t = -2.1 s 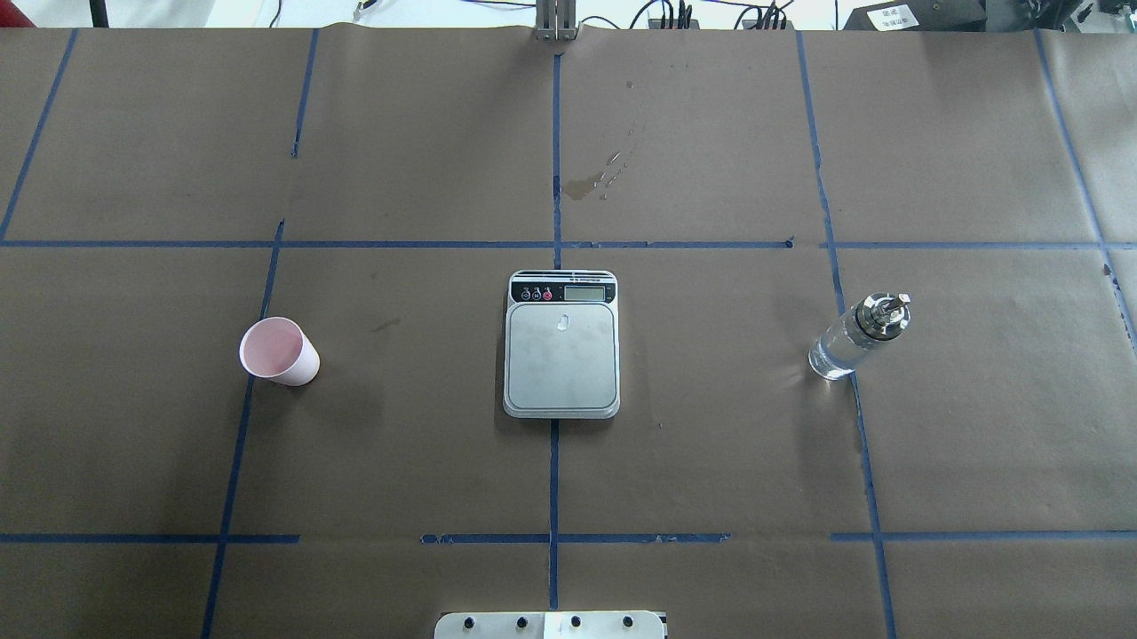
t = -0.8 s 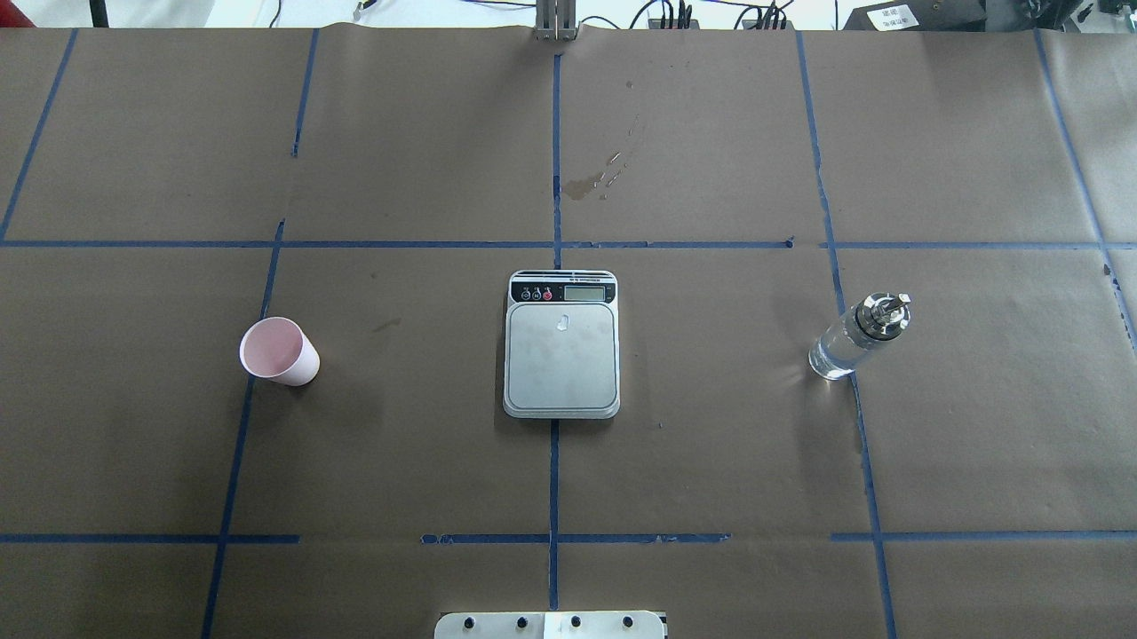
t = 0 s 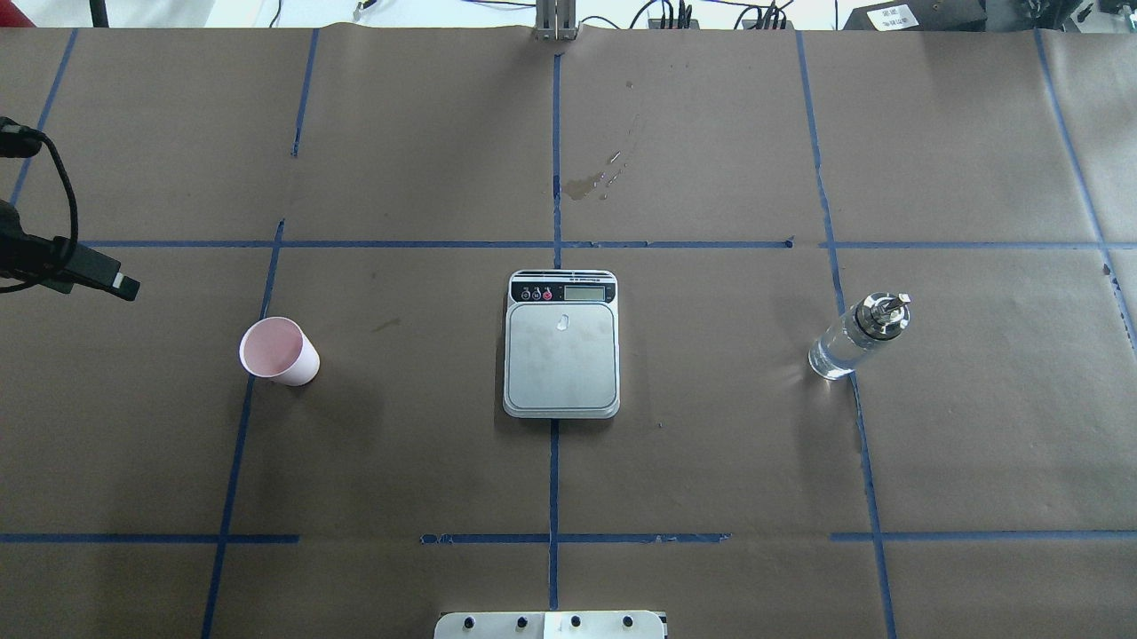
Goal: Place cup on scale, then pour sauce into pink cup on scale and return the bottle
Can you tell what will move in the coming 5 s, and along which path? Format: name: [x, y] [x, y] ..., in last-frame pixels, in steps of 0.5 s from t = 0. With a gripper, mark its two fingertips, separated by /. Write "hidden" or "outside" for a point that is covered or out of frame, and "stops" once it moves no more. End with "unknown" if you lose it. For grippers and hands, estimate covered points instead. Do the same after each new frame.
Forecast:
pink cup: [279, 351] [279, 351] [279, 351] [279, 351] [280, 351] [330, 328] [447, 314] [530, 328] [551, 335] [564, 338] [561, 335]
robot's left gripper: [73, 284]/[133, 291] [157, 314]/[220, 313] [197, 331]/[259, 330] [225, 343]/[279, 343] [254, 351]/[265, 351] [286, 332]/[289, 332] [416, 320]/[419, 319] [519, 327]/[521, 327] [532, 335]/[534, 335] stops

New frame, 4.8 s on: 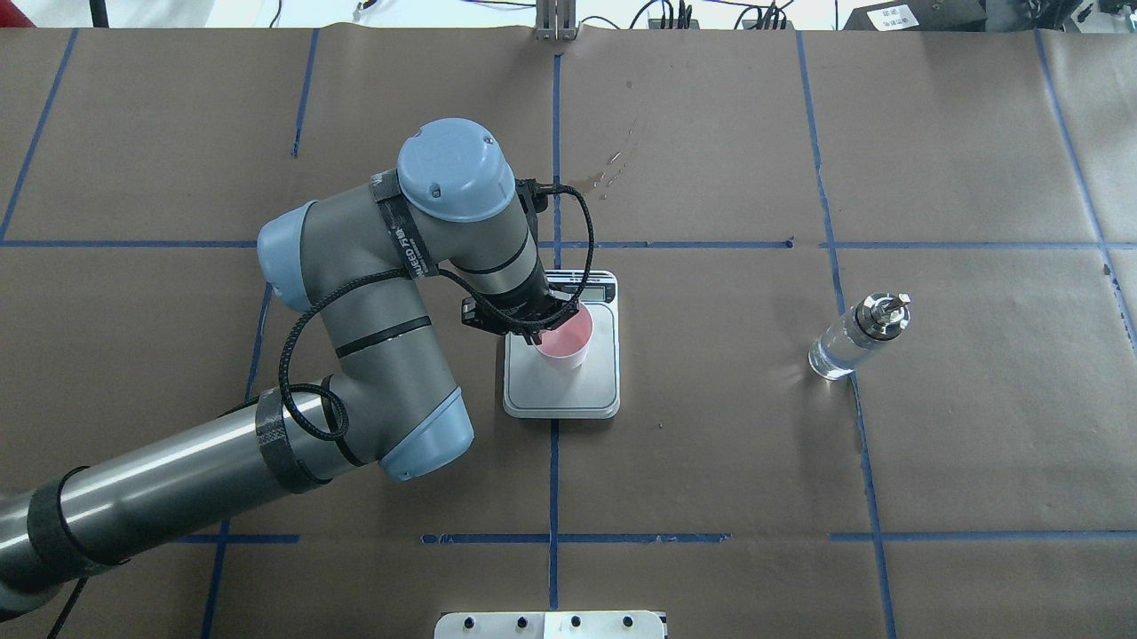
robot's left gripper: [533, 336]/[536, 336] [524, 336]/[546, 334] [506, 324]/[561, 319] [442, 283]/[498, 275] [346, 250]/[402, 247] [258, 259]/[313, 268] [162, 225]/[218, 244] [101, 196]/[160, 222] [99, 193]/[157, 220] stops
robot's right gripper: outside outside [1132, 294]/outside [1059, 324]/[1113, 312] [946, 376]/[1002, 365] [848, 429]/[909, 414] [851, 401]/[917, 391] [836, 394]/[902, 383] [827, 386]/[893, 375] [820, 384]/[886, 371] [816, 367]/[883, 356]

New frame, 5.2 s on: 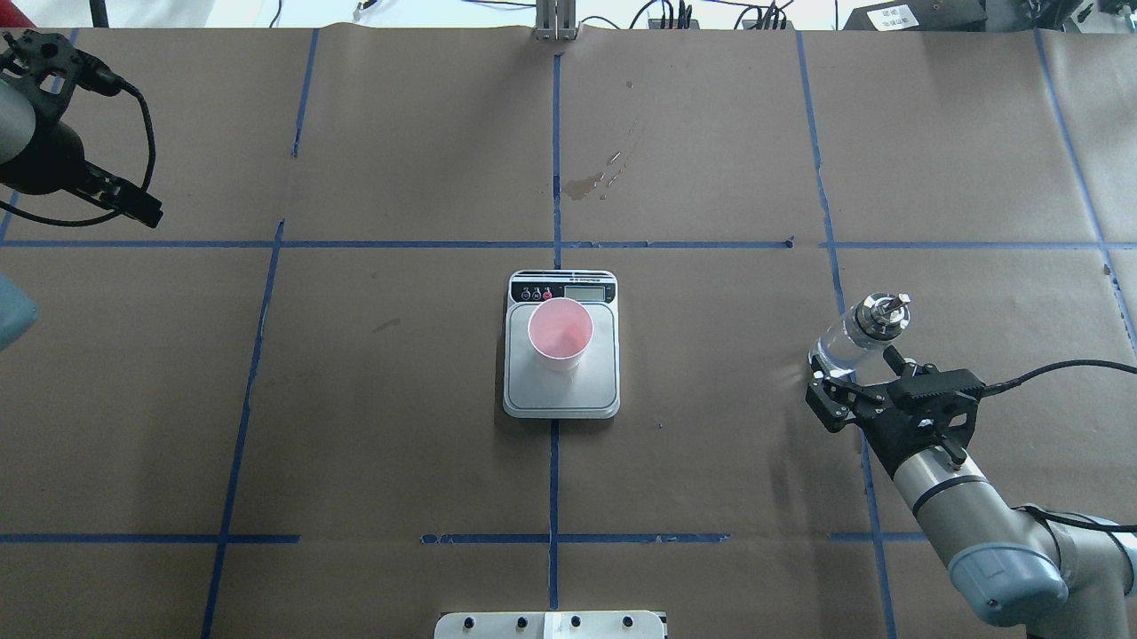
clear bottle with metal spout: [858, 337] [858, 337] [858, 337] [857, 337] [853, 333] [842, 325] [811, 305] [776, 291] [736, 280] [698, 270] [693, 270]
robot's left gripper: [88, 189]/[154, 218] [84, 186]/[150, 214] [82, 183]/[149, 212] [77, 178]/[145, 207] [67, 170]/[136, 198] [60, 167]/[131, 195] [47, 155]/[118, 183] stops
robot's right gripper: [816, 360]/[883, 350] [817, 346]/[883, 337] [810, 339]/[876, 331] [811, 339]/[876, 330] [806, 333]/[868, 325] [811, 326]/[857, 318] [797, 305]/[845, 295] [718, 287]/[767, 277] [688, 287]/[738, 275] [675, 280]/[725, 265] [677, 285]/[725, 267]

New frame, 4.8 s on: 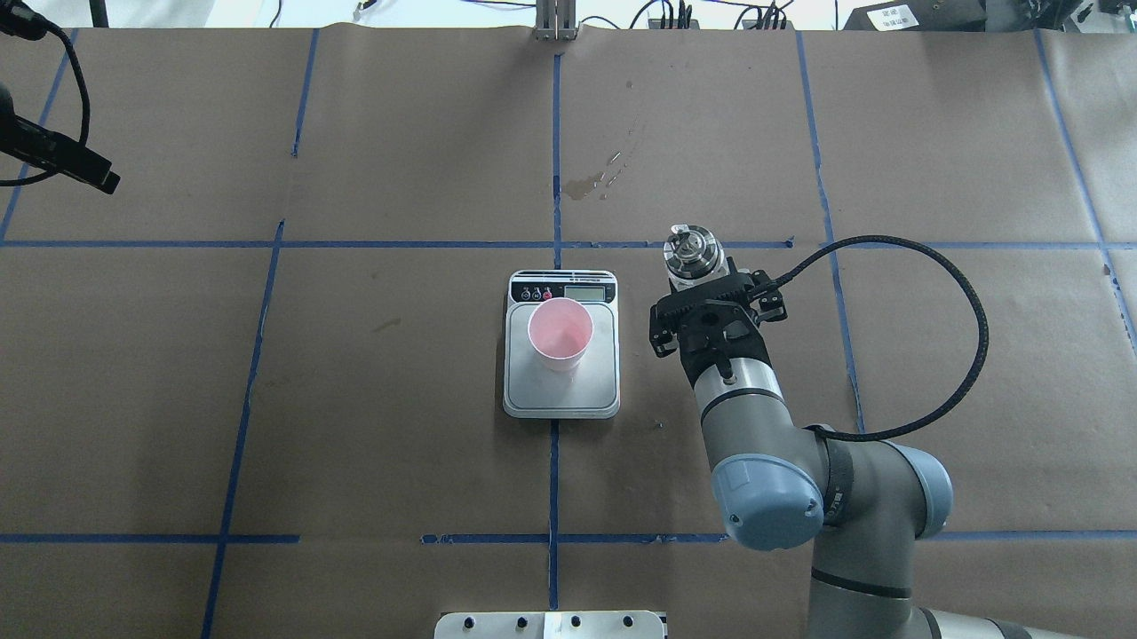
clear bottle with metal spout: [698, 270] [687, 270] [682, 269] [689, 287] [692, 298] [693, 293] [695, 283] [693, 276] stops
robot's right gripper: [677, 282]/[726, 265] [671, 282]/[718, 262] [681, 278]/[723, 253] [696, 295]/[727, 266] [707, 297]/[726, 264] [711, 292]/[722, 258] [716, 276]/[721, 240] [715, 268]/[715, 233] [719, 261]/[712, 226] [717, 259]/[709, 223] [705, 266]/[721, 231]

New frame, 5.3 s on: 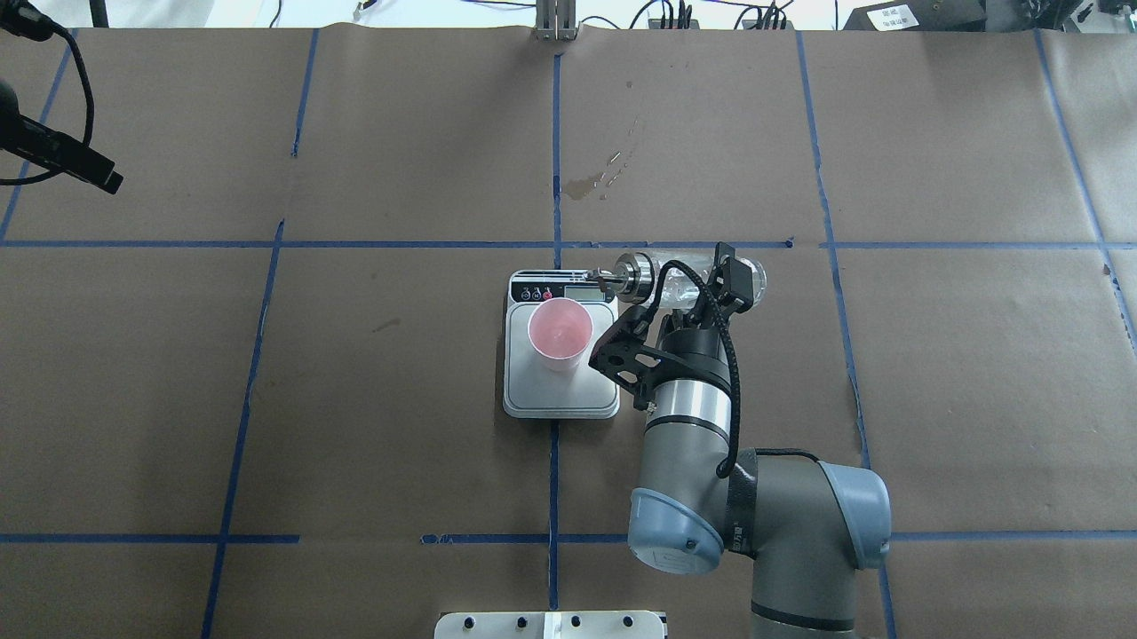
clear bottle with metal spout: [688, 280] [707, 292] [773, 306] [858, 329] [868, 338] [863, 346] [858, 353] stops
robot's left gripper: [45, 156]/[113, 183] [46, 152]/[115, 180] [47, 153]/[117, 180] [48, 153]/[117, 180] [48, 153]/[117, 181] [48, 154]/[117, 181] [47, 153]/[117, 181] [47, 154]/[116, 181] [45, 154]/[114, 181] [35, 151]/[105, 178] [24, 147]/[95, 174]
robot's right gripper: [693, 279]/[724, 249] [686, 290]/[737, 281] [736, 305]/[787, 308] [816, 324]/[864, 328] [824, 329]/[872, 333] [819, 337]/[866, 340] [815, 344]/[862, 347] [810, 350]/[869, 353] [803, 361]/[871, 364] [816, 383]/[885, 382] [840, 413]/[911, 409]

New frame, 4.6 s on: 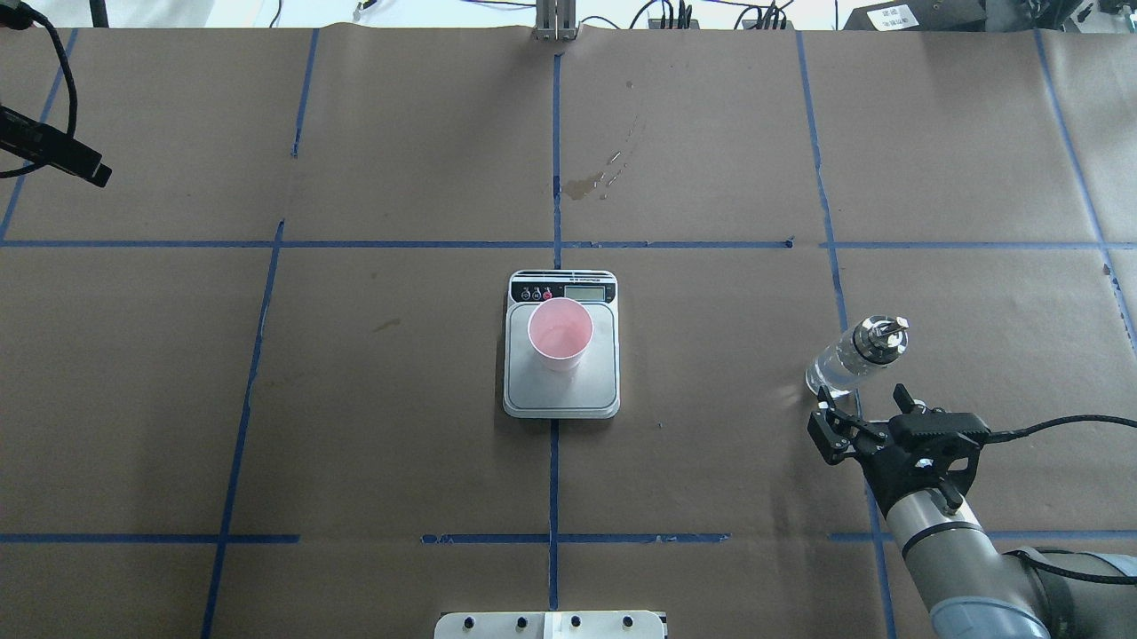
robot's left gripper: [32, 150]/[102, 177] [22, 148]/[94, 175] [22, 149]/[93, 175] [24, 152]/[94, 178] [11, 160]/[74, 189] outside outside outside outside stops
robot's right gripper: [822, 390]/[892, 389] [855, 418]/[927, 414] [936, 435]/[1006, 429] [985, 419]/[1055, 408] [1038, 370]/[1107, 355] [1118, 302]/outside [1129, 277]/outside outside outside outside outside

